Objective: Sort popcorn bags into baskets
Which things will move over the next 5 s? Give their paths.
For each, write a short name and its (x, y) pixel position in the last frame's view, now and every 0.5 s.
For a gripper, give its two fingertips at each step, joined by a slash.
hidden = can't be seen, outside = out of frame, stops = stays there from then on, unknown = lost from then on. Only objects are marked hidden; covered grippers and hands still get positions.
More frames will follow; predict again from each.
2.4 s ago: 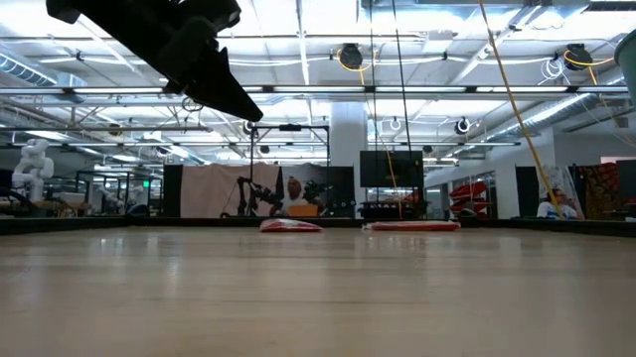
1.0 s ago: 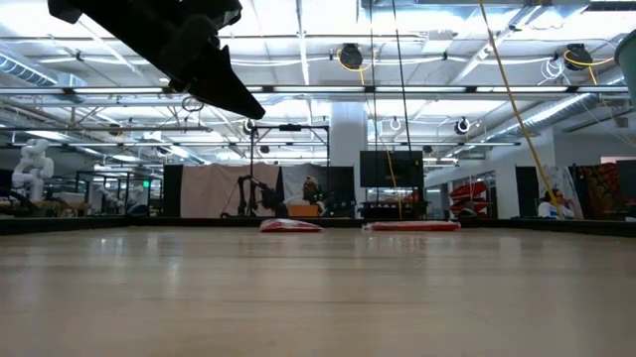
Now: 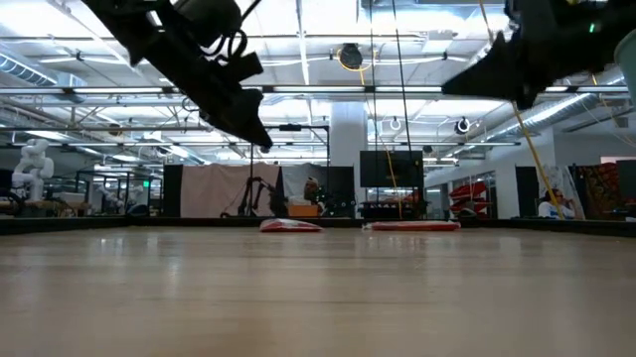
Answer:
red popcorn bag: (290, 226) (290, 226) (290, 226) (293, 226) (295, 227) (296, 227) (298, 226) (300, 225) (303, 188) (315, 151) (343, 115)
robot's left gripper: (264, 143)/(273, 146) (268, 181)/(281, 187) (270, 220)/(284, 230) (275, 224)/(289, 238) (286, 211)/(298, 219) (294, 213)/(303, 222) (296, 239)/(304, 249) (305, 225)/(305, 226) (299, 134)/(299, 134) (298, 113)/(298, 113) (302, 95)/(302, 94)
robot's right gripper: (443, 94)/(443, 94) (428, 134)/(428, 134) (422, 146)/(422, 146) (421, 145)/(421, 145) (421, 145)/(421, 145) (420, 146)/(420, 146) (421, 148)/(421, 148) (416, 138)/(416, 138) (354, 126)/(356, 127) (325, 158)/(337, 160) (319, 158)/(320, 158)

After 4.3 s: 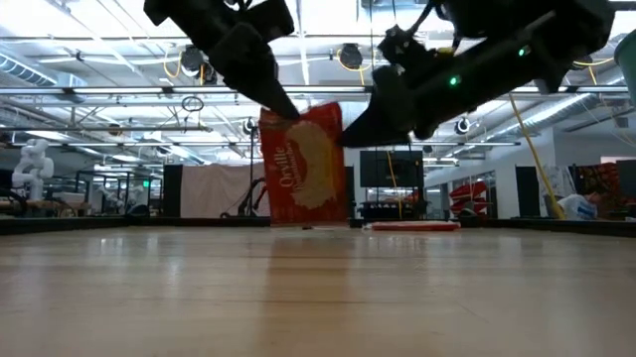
red popcorn bag: (304, 166) (332, 130) (360, 94) (388, 58) (394, 23) (391, 15) (369, 20) (352, 12) (353, 4) (350, 4) (388, 2)
robot's left gripper: (297, 119)/(297, 119) (301, 101)/(301, 101) (294, 93)/(289, 86) (279, 59)/(271, 46) outside (366, 1)/outside (328, 39)/(329, 42) (315, 18)/(315, 21) outside/(324, 0) (324, 8)/(323, 17) (282, 11)/(286, 50)
robot's right gripper: (338, 151)/(347, 152) (321, 158)/(325, 159) (336, 150)/(336, 150) (399, 48)/(399, 49) outside outside outside/(422, 7) outside/(445, 37) outside/(386, 44) outside/(364, 4) outside

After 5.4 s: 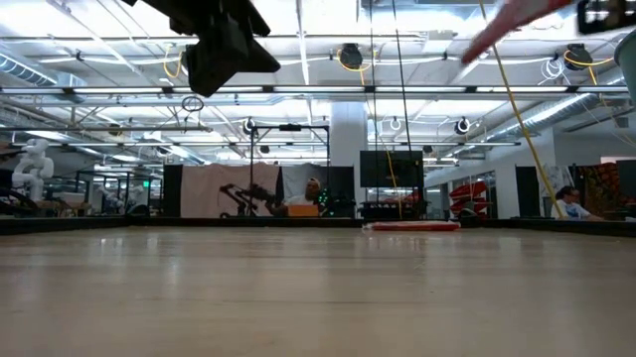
red popcorn bag: (517, 14) hidden hidden hidden (358, 6) (376, 0) hidden hidden hidden hidden hidden
robot's left gripper: (269, 30)/(278, 66) (300, 29)/(305, 49) outside outside outside outside outside outside outside outside (347, 16)/outside

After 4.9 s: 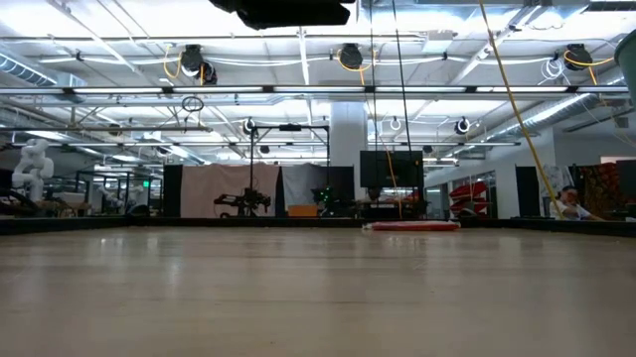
robot's left gripper: (348, 14)/outside (346, 19)/(351, 2) (346, 20)/(350, 3) (343, 25)/(347, 9) (344, 27)/(348, 11) (344, 40)/(350, 25) (333, 88)/(339, 84) (327, 126)/(336, 127) (329, 127)/(339, 127) (329, 138)/(338, 139) (327, 143)/(335, 143)
robot's right gripper: outside outside outside outside outside (488, 62)/(494, 67) (442, 154)/(448, 154) (381, 167)/(389, 172) (388, 190)/(398, 195) (405, 214)/(414, 217) (408, 223)/(429, 232)

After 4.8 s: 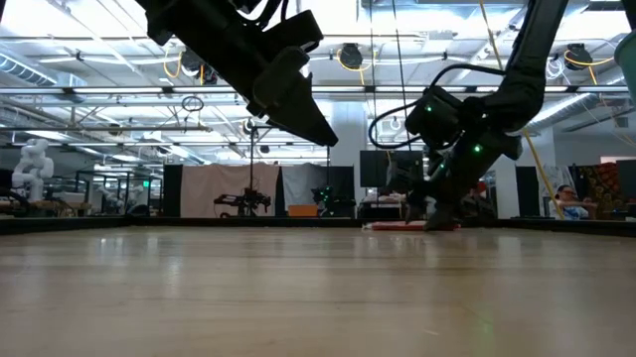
red popcorn bag: (412, 226) (409, 226) (405, 226) (402, 226) (400, 226) (400, 226) (400, 226) (400, 226) (400, 226) (396, 224) (388, 224)
teal basket: (629, 67) (629, 67) (629, 67) (629, 67) (629, 67) (629, 67) (628, 69) (624, 84) (621, 101) (619, 107) (619, 107)
robot's left gripper: (327, 142)/(335, 142) (324, 146)/(331, 147) (325, 143)/(331, 145) (323, 149)/(329, 154) (296, 184)/(303, 191) (294, 187)/(301, 193) stops
robot's right gripper: (408, 226)/(423, 232) (414, 221)/(439, 233) (419, 221)/(439, 231) (407, 222)/(421, 230) (387, 182)/(401, 184) (373, 197)/(385, 189) (384, 233)/(396, 214) (383, 235)/(393, 218) (380, 232)/(386, 224) (381, 231)/(381, 231) (363, 222)/(363, 222)

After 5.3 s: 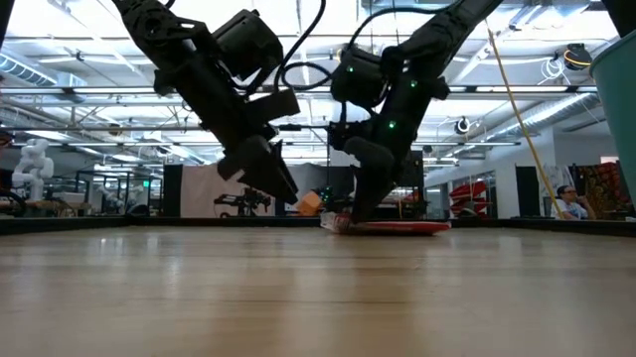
red popcorn bag: (386, 225) (380, 224) (378, 220) (379, 214) (358, 173) (328, 91) (309, 55) (298, 32) (307, 10) hidden hidden
robot's left gripper: (296, 193)/(295, 203) (318, 195)/(312, 215) (320, 212)/(317, 220) (318, 205)/(318, 206) (318, 118)/(318, 119) (309, 29)/(309, 29) outside outside outside/(277, 8) outside outside
robot's right gripper: (354, 228)/(354, 228) (343, 226)/(343, 226) (328, 217)/(328, 217) (364, 174)/(364, 174) (382, 126)/(385, 127) (353, 110)/(361, 116) (345, 79)/(355, 108) (344, 34)/(344, 38) (353, 10)/(353, 11) outside outside

